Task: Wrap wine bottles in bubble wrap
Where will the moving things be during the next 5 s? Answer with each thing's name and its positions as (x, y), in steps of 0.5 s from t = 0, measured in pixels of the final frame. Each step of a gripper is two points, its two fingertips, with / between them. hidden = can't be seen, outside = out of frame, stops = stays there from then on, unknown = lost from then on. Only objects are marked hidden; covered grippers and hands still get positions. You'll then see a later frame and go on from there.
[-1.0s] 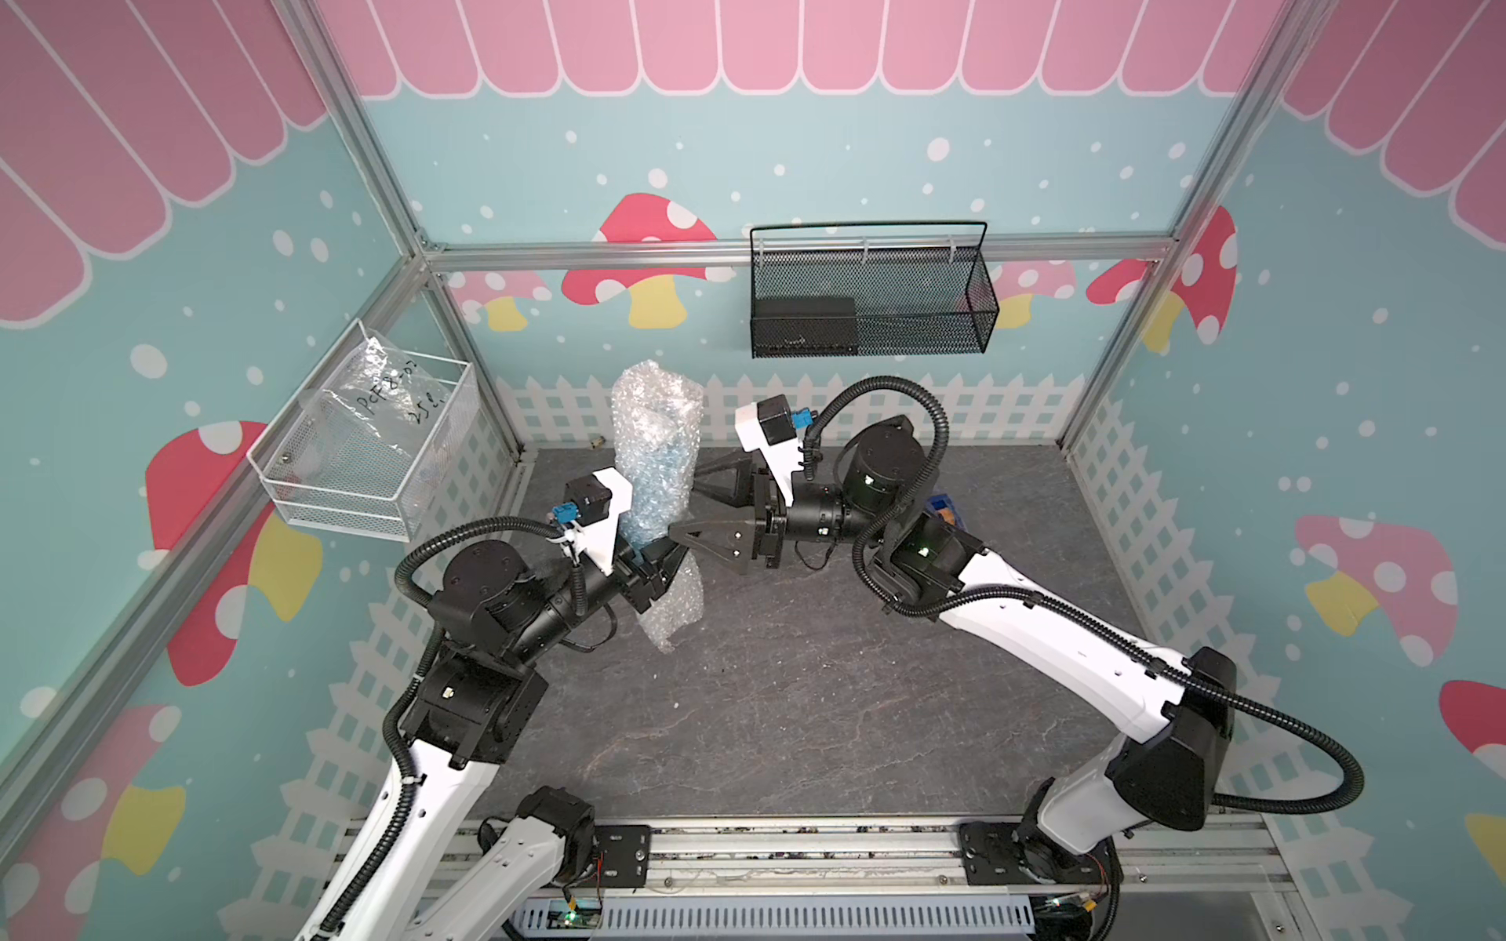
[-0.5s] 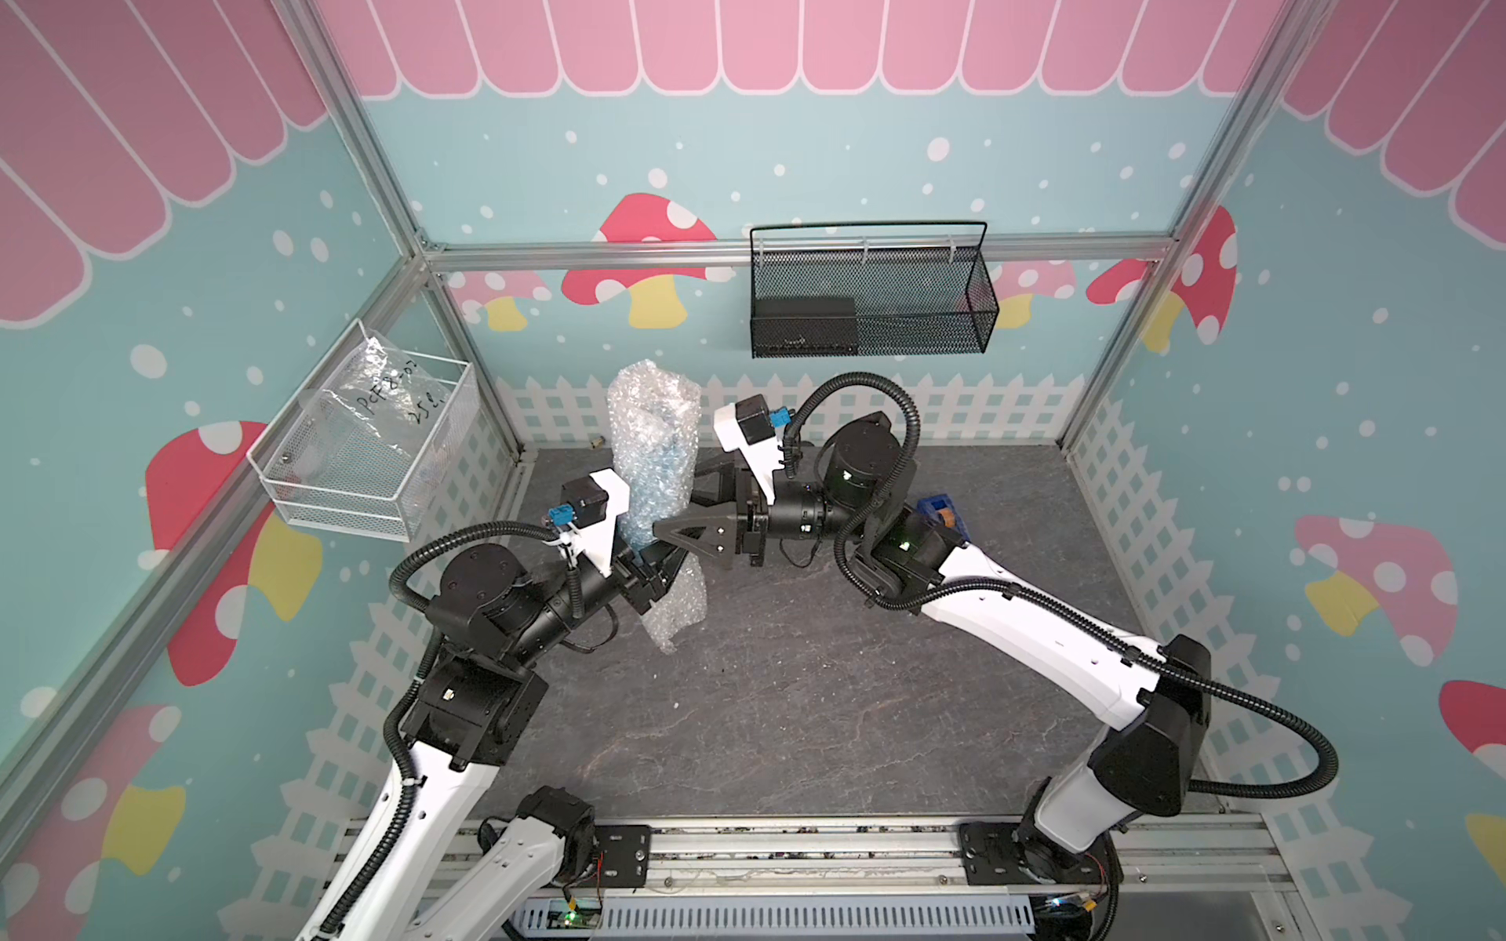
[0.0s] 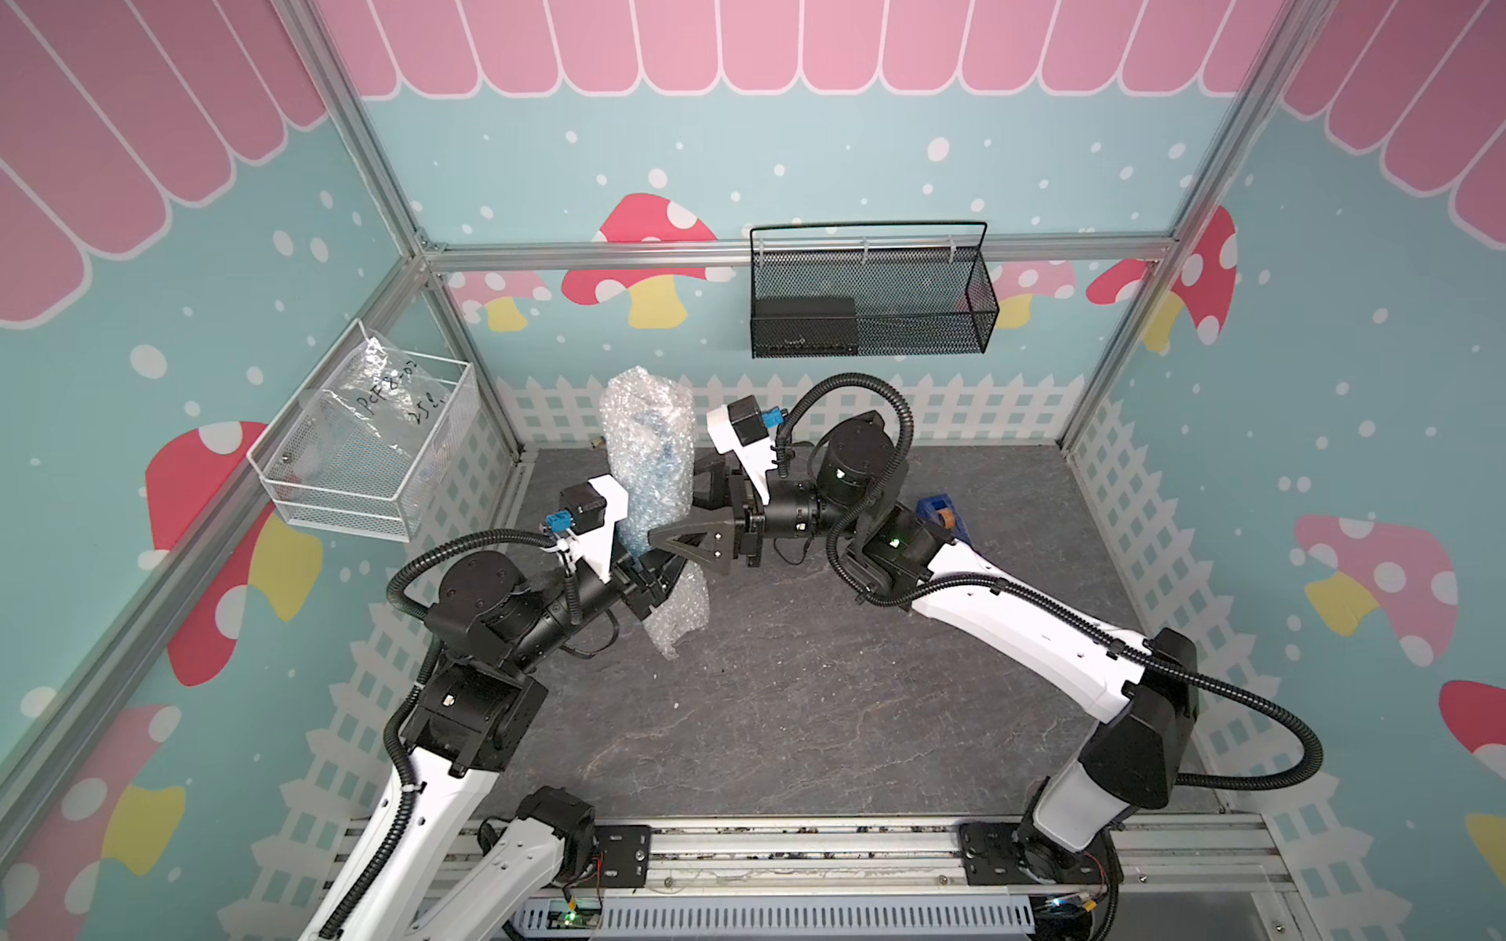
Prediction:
bubble-wrapped blue bottle: (656, 506) (651, 504) (656, 508) (660, 512) (666, 512) (719, 558) (779, 616) (795, 619) (809, 616) stops
robot's left gripper: (670, 497)/(702, 527) (661, 494)/(694, 524) (670, 499)/(702, 530) (675, 502)/(705, 533) (679, 501)/(709, 533) (746, 535)/(770, 553) (777, 620)/(803, 625) (761, 612)/(808, 616) (565, 570)/(627, 558) (570, 573)/(628, 563) (578, 559)/(637, 552)
robot's right gripper: (649, 535)/(651, 491) (652, 529)/(651, 491) (661, 533)/(660, 501) (674, 535)/(674, 507) (684, 550)/(684, 502) (898, 440)/(961, 409) (922, 478)/(984, 470) (936, 475)/(999, 467) (943, 567)/(1004, 560) (961, 577)/(1023, 576) (976, 591)/(1037, 591)

